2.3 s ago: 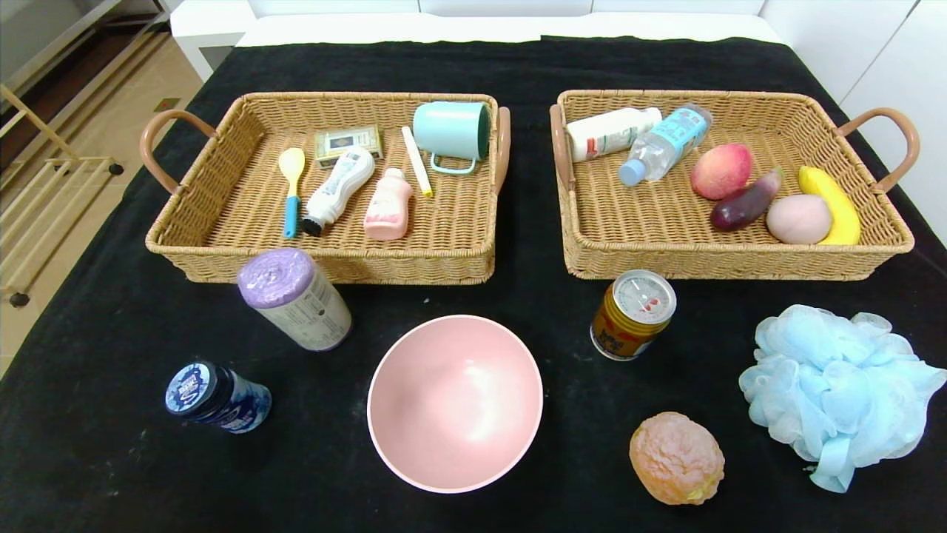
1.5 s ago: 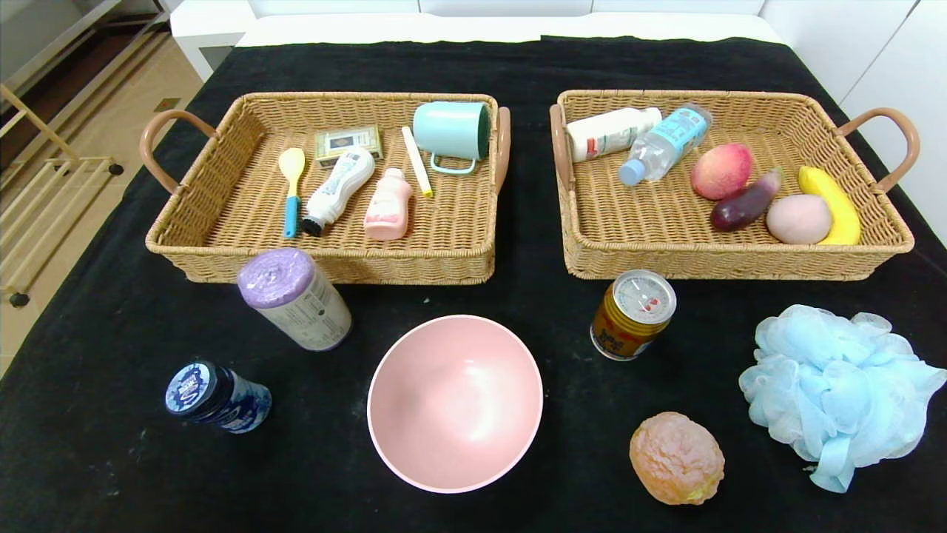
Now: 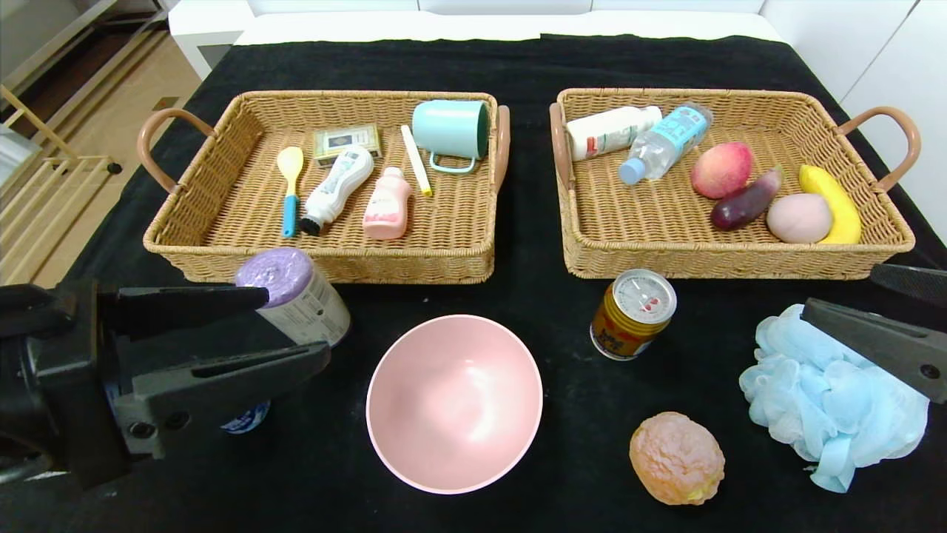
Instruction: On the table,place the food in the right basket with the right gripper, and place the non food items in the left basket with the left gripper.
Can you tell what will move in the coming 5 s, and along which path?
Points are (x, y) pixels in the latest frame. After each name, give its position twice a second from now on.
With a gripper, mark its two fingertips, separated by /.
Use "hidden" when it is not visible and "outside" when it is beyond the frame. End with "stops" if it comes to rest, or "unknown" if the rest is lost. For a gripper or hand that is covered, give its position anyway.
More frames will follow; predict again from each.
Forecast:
left gripper: (268, 296)/(329, 351) (268, 293)/(330, 345) (268, 296)/(331, 350) (268, 300)/(332, 356) (272, 306)/(335, 363) (275, 308)/(337, 366) (275, 308)/(337, 367) (275, 310)/(337, 372) stops
right gripper: (803, 308)/(872, 272) (799, 311)/(872, 278) (792, 306)/(874, 278) (777, 299)/(867, 277) (654, 286)/(745, 266) (594, 283)/(683, 266) (588, 288)/(680, 275) (581, 296)/(677, 286) (577, 301)/(675, 294) (583, 303)/(673, 299) (590, 305)/(670, 302)

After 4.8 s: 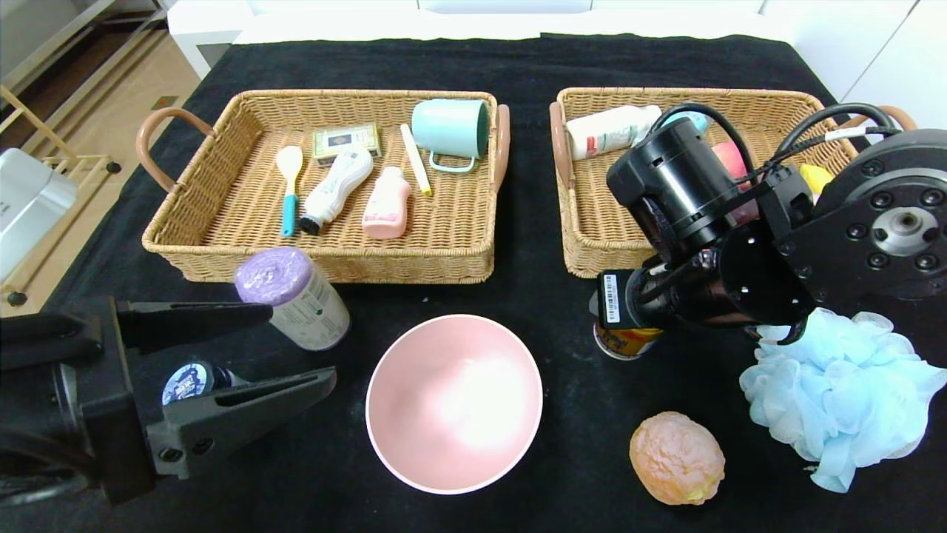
gold drink can: (635, 315) (635, 315) (639, 315) (667, 256) (680, 185) (684, 166) (681, 165) (676, 175) stops
right gripper: (590, 305)/(670, 302) (590, 305)/(671, 302) (592, 305)/(675, 302) (616, 243)/(705, 242) (633, 168)/(718, 170) (644, 153)/(723, 155) (645, 152)/(718, 155) (644, 164)/(715, 166) (644, 170)/(724, 169) (647, 185)/(734, 181) (657, 247)/(746, 237)

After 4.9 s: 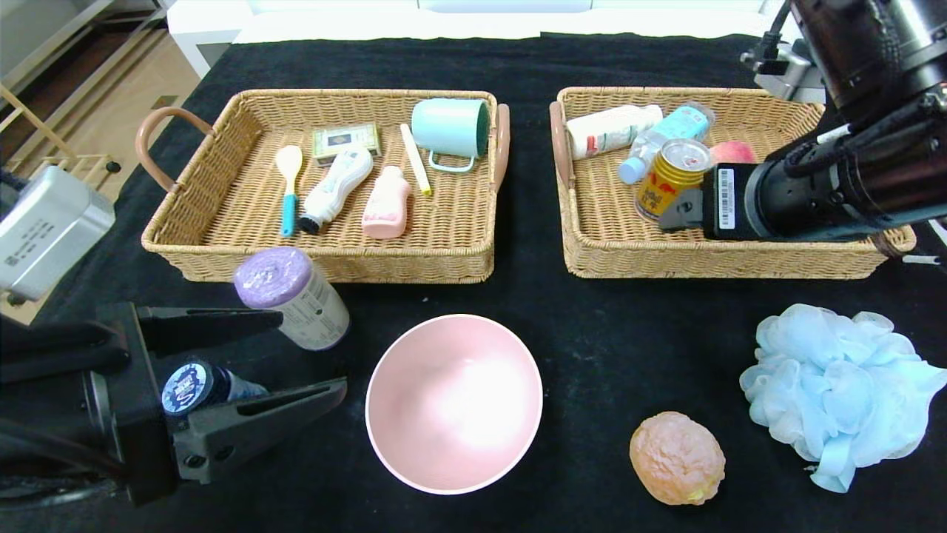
right gripper: (658, 222)/(747, 213) (652, 316)/(743, 302) (645, 385)/(739, 370) (635, 424)/(732, 409) (623, 445)/(723, 430) (618, 453)/(720, 439) (616, 458)/(719, 445) (614, 461)/(717, 449) (621, 461)/(711, 450) (631, 459)/(706, 449) (632, 459)/(706, 449)

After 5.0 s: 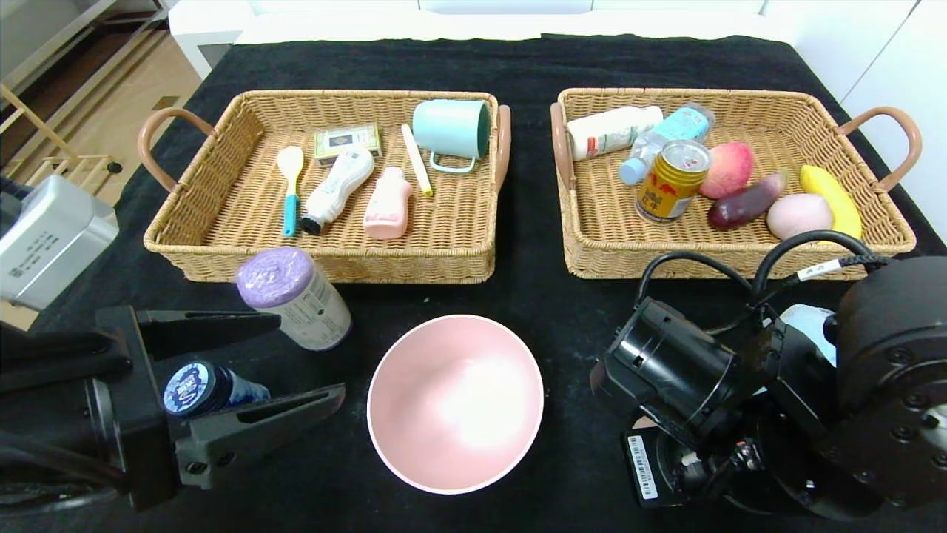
round bread bun: (673, 455) (672, 412) (695, 327) (713, 240) (729, 197) (761, 173) (774, 166) (783, 168) (779, 173) (776, 178) (774, 182)
right gripper: (632, 459)/(706, 449) (633, 419)/(707, 408) (657, 334)/(730, 324) (676, 242)/(748, 235) (696, 197)/(764, 191) (729, 171)/(794, 168) (744, 165)/(806, 163) (755, 165)/(814, 166) (754, 160)/(818, 161) (752, 155)/(823, 157) (755, 153)/(831, 155)

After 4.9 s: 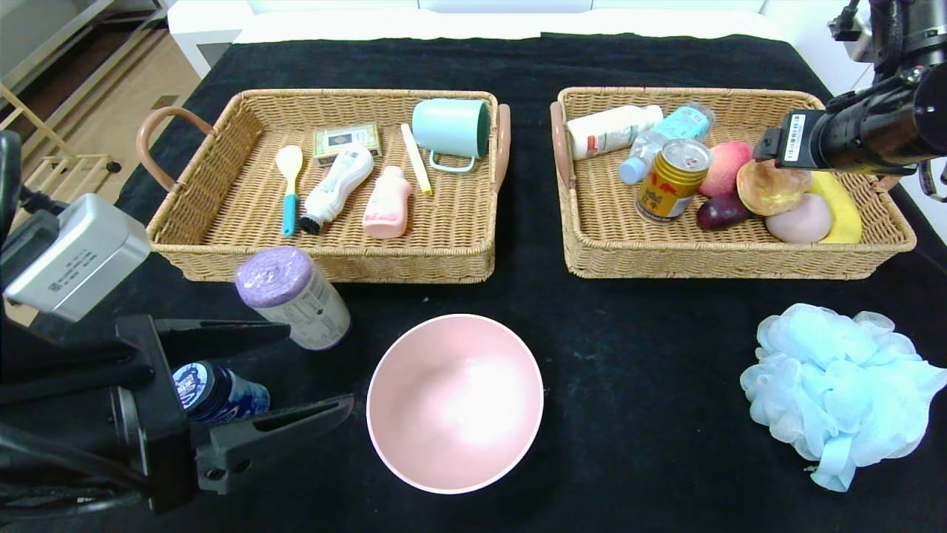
light blue bath pouf: (839, 391) (839, 391) (839, 391) (838, 393) (838, 395) (831, 400) (821, 405) (812, 409) (810, 410) (776, 395) (737, 377)
right gripper: (753, 150)/(829, 152) (765, 177)/(843, 173) (772, 216)/(855, 207) (779, 285)/(864, 274) (786, 354)/(873, 341) (761, 368)/(851, 356) (746, 383)/(832, 372) (761, 392)/(807, 385) (762, 394)/(795, 388) (729, 379)/(760, 373) (690, 363)/(722, 357)

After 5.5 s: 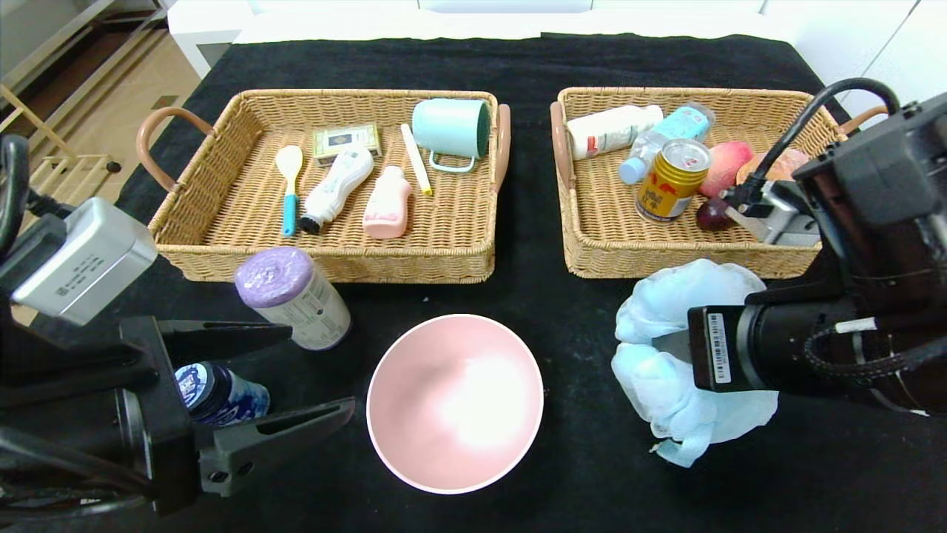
light blue bath pouf: (695, 358) (642, 398) (621, 434) (617, 436) (617, 441) stops
left gripper: (293, 332)/(355, 404) (296, 333)/(359, 404) (297, 335)/(361, 406) (297, 335)/(361, 406) (297, 335)/(361, 406) (297, 335)/(361, 407) (299, 336)/(361, 407) (300, 335)/(362, 406) (296, 321)/(360, 391) (275, 309)/(347, 375) (262, 302)/(339, 366)
right gripper: (650, 345)/(681, 339) (599, 382)/(632, 376) (577, 420)/(610, 415) (573, 420)/(609, 414) (561, 420)/(648, 403) (573, 418)/(661, 399) (598, 407)/(687, 386) (671, 365)/(763, 341) (721, 308)/(806, 289) (711, 304)/(764, 275) (706, 302)/(738, 266)

